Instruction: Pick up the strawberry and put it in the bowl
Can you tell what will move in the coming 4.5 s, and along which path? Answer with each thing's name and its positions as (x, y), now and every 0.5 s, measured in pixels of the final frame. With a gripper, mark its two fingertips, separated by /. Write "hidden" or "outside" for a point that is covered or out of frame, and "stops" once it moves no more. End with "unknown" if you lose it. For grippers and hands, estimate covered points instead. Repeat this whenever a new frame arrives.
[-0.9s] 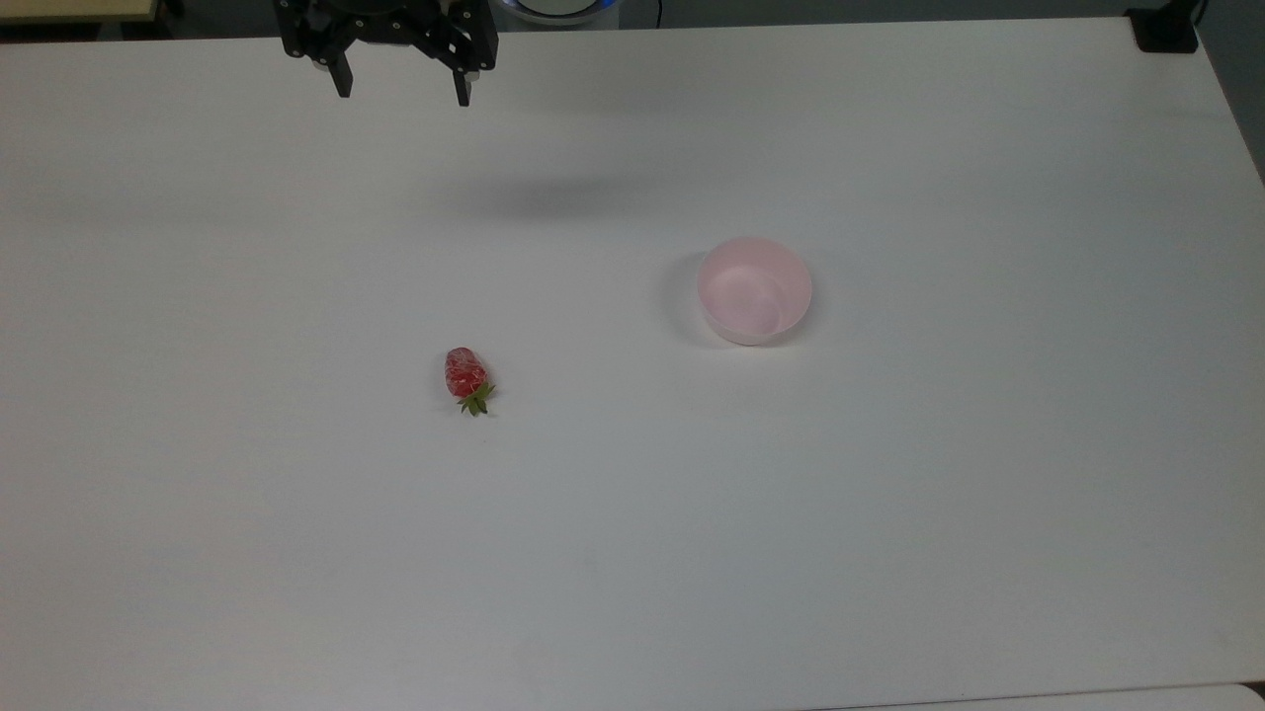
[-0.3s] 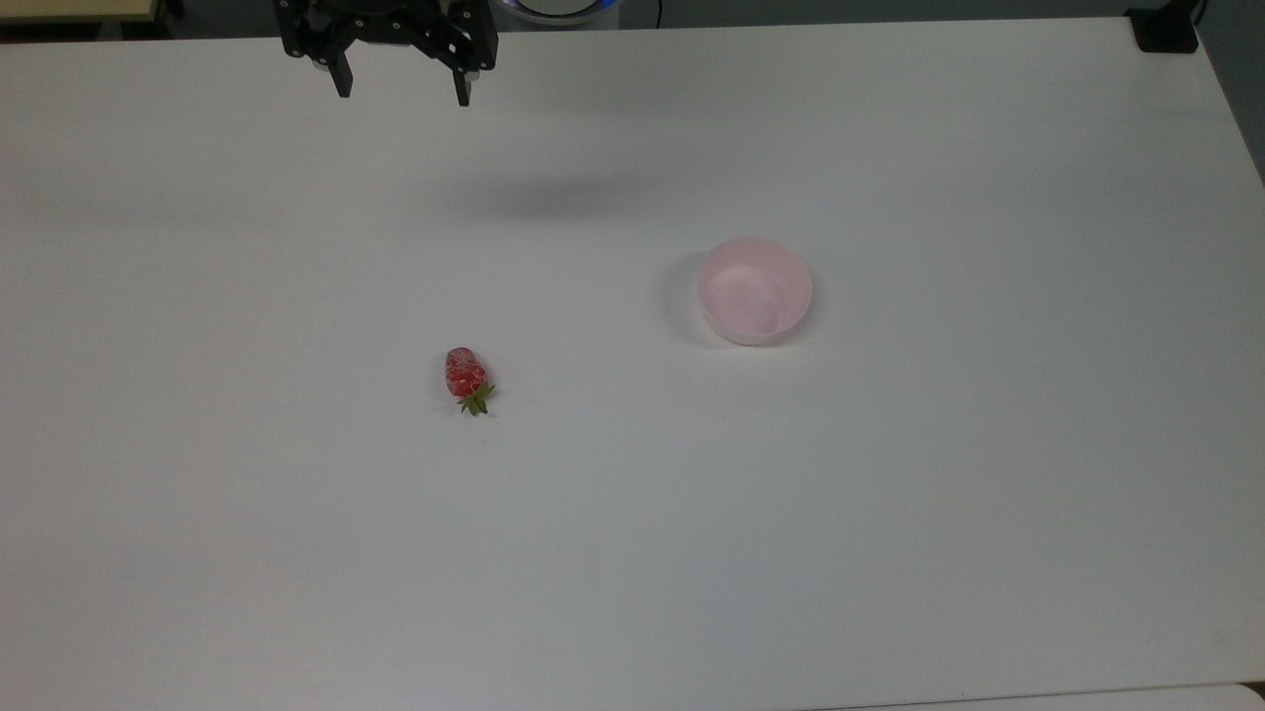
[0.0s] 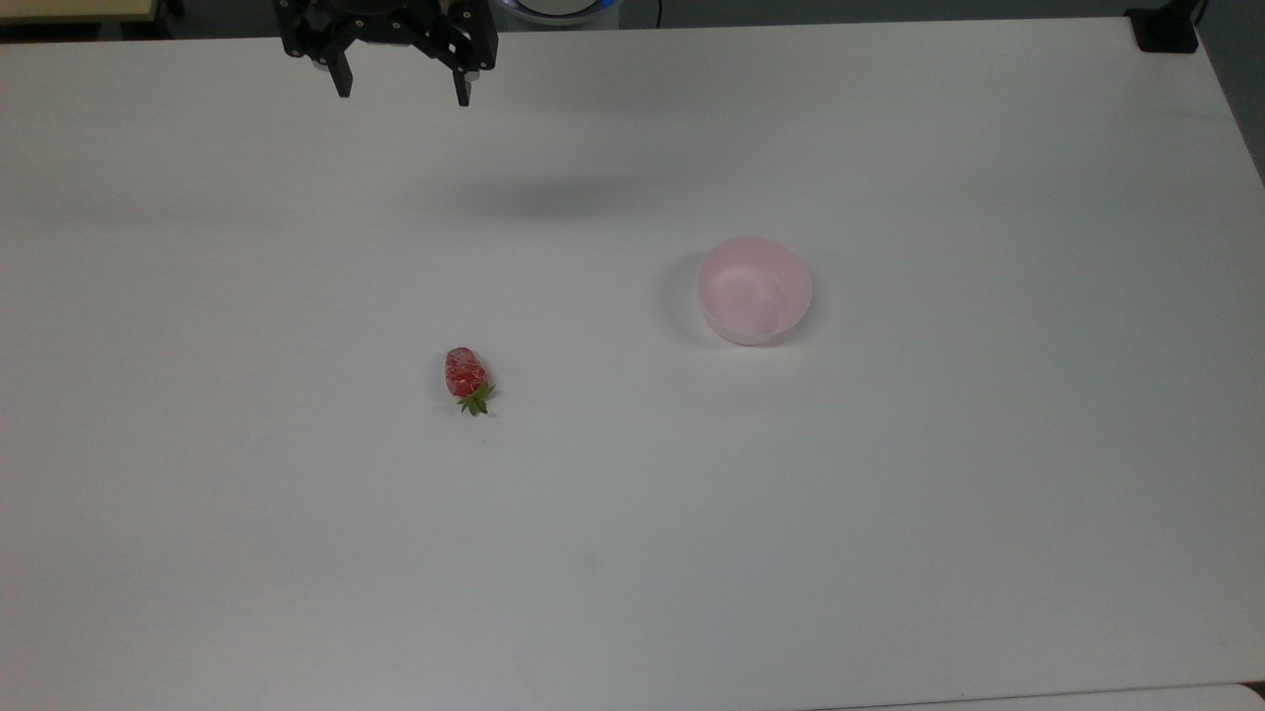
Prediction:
red strawberry: (468, 379) (468, 379) (468, 379) (468, 379) (469, 380) (472, 384) (527, 354) (670, 303) (753, 285) (753, 288)
black robot gripper: (344, 95)/(465, 105) (329, 191)/(446, 203) (332, 304)/(440, 317) (392, 362)/(489, 354) (433, 395)/(516, 384) (448, 398)/(499, 390) (503, 372)/(548, 363) (645, 322)/(690, 311) (722, 296)/(775, 286) (688, 273)/(781, 265)

